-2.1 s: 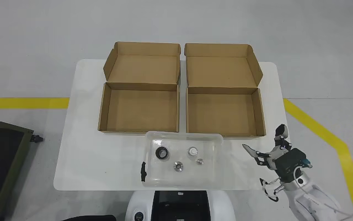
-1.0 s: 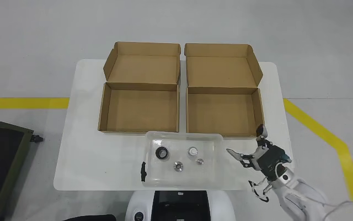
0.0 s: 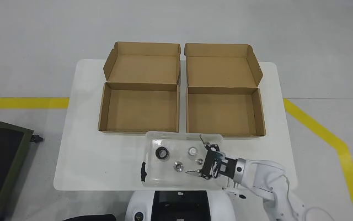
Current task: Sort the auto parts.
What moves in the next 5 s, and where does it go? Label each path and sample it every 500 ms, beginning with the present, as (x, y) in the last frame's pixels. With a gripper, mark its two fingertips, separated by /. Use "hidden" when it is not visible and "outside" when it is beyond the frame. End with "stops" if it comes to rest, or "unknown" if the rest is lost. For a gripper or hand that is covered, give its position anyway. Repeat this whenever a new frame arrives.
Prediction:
white spray bottle: (192, 151) (192, 151) (192, 151) (190, 151) (186, 143) (197, 123) (214, 104) (213, 102) (199, 108) (197, 109) (200, 107)
robot's right gripper: (186, 175)/(198, 137) (187, 162)/(193, 144) (188, 157)/(192, 146) (186, 157)/(190, 145) (181, 151)/(185, 137) (193, 130)/(200, 112) (212, 115)/(222, 94) (221, 109)/(233, 86) (189, 118)/(197, 103) (193, 111)/(200, 101) (194, 110)/(201, 102)

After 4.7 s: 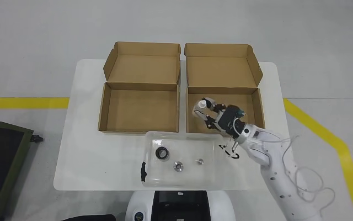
small yellowish bottle with silver cap: (200, 162) (200, 162) (200, 162) (200, 162) (200, 162) (200, 162) hidden hidden hidden hidden (175, 146)
robot's right gripper: (194, 110)/(201, 101) (195, 108)/(201, 100) (194, 108)/(200, 101) (192, 113)/(203, 100) (188, 124)/(208, 92) (191, 160)/(202, 120) (195, 178)/(199, 139) (198, 173)/(200, 146) (198, 168)/(199, 153) (195, 162)/(195, 157) (178, 155)/(179, 149)

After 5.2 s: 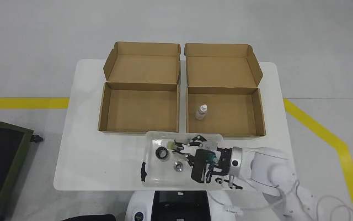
small yellowish bottle with silver cap: (175, 146) (190, 116) (207, 101) (203, 109) (199, 117) (208, 117) (220, 115) hidden (214, 116) stops
robot's right gripper: (173, 150)/(174, 143) (180, 121)/(184, 113) (204, 107)/(211, 97) (204, 109)/(210, 100) (193, 121)/(196, 115) (212, 118)/(215, 113) (217, 115)/(219, 112) (212, 115)/(214, 111) (208, 119)/(216, 106) (208, 121)/(219, 100) (189, 161)/(196, 130)

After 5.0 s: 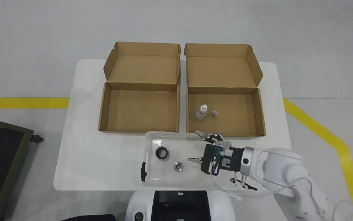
silver metal bushing: (178, 166) (178, 166) (178, 166) (178, 166) hidden (171, 157) (170, 138) (178, 117) (185, 109) (166, 116) (154, 118)
robot's right gripper: (189, 161)/(196, 130) (179, 170)/(182, 145) (178, 176)/(179, 152) (176, 175)/(176, 157) (173, 170)/(173, 159) (167, 163)/(168, 150) (163, 146)/(166, 130) (170, 126)/(178, 106) (181, 118)/(192, 97) (157, 126)/(162, 110) (148, 121)/(151, 110)

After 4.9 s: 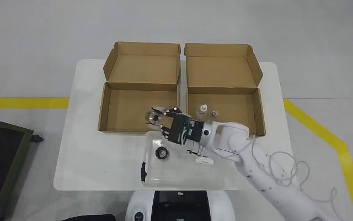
silver metal bushing: (154, 118) hidden hidden hidden hidden (166, 117) stops
robot's right gripper: (148, 123)/(151, 111) (150, 118)/(154, 108) (157, 117)/(160, 108) (159, 118)/(162, 110) (154, 123)/(161, 101) (144, 144)/(149, 110) (157, 176)/(158, 134) (159, 175)/(159, 140) (160, 166)/(161, 142) (158, 161)/(159, 145) (154, 166)/(154, 147)

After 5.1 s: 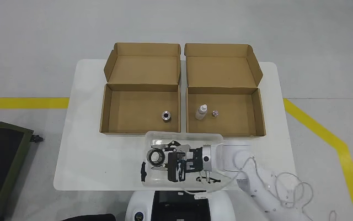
large dark metal cylinder: (156, 157) (161, 141) (174, 123) (187, 112) (187, 107) (166, 111) (155, 111) (150, 111) (149, 112) stops
robot's right gripper: (152, 167)/(153, 147) (155, 153)/(161, 128) (167, 139)/(178, 108) (182, 128)/(198, 94) (183, 123)/(198, 90) (157, 123)/(167, 99) (146, 120)/(153, 102) (141, 120)/(146, 105) (141, 120)/(146, 106) (143, 121)/(147, 107) (138, 127)/(150, 95)

